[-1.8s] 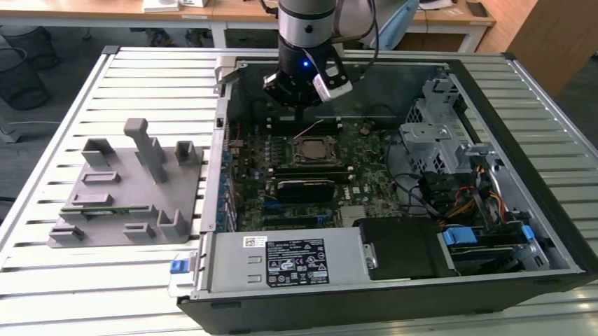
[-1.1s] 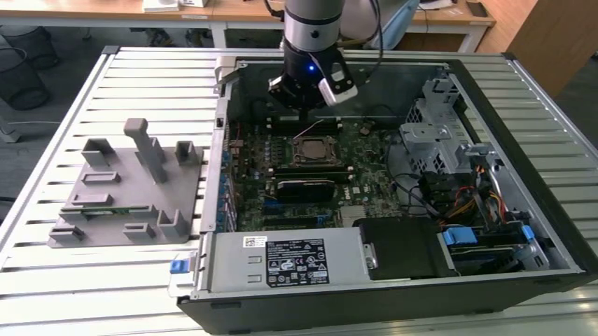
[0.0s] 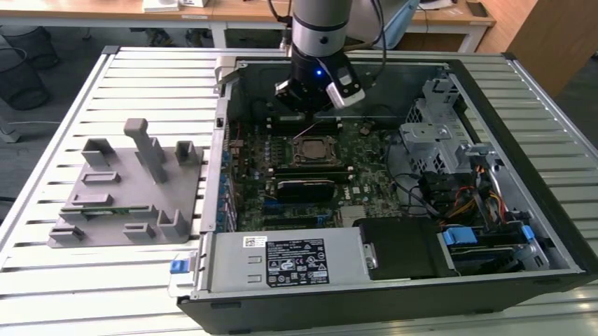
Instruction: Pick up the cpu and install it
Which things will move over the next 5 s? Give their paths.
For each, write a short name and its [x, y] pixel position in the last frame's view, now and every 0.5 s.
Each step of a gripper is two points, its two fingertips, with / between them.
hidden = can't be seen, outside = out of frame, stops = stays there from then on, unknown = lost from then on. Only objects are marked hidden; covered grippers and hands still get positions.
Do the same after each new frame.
gripper: [307, 126]/[306, 126] [308, 126]/[307, 126] [309, 127]/[309, 127] [311, 127]/[311, 127] [312, 128]/[312, 128] [315, 129]/[314, 129] [316, 130]/[316, 130] [317, 132]/[317, 132] [317, 134]/[317, 134] stops

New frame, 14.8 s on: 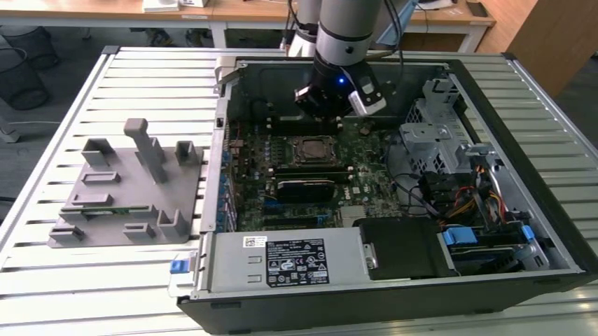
gripper: [322, 131]/[322, 131] [323, 134]/[322, 134] [323, 139]/[323, 139] [324, 141]/[324, 141] [325, 137]/[324, 137] [325, 137]/[325, 137] [326, 143]/[326, 143] [326, 145]/[326, 145] [326, 148]/[326, 148] [323, 151]/[323, 151] [318, 153]/[317, 153]

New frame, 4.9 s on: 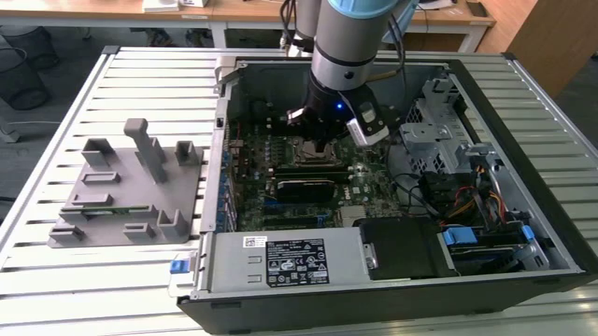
gripper: [318, 152]/[318, 152] [318, 156]/[317, 156] [315, 158]/[314, 158] [306, 159]/[305, 159] [304, 162]/[304, 162] [303, 166]/[302, 166] [300, 168]/[300, 168] stops

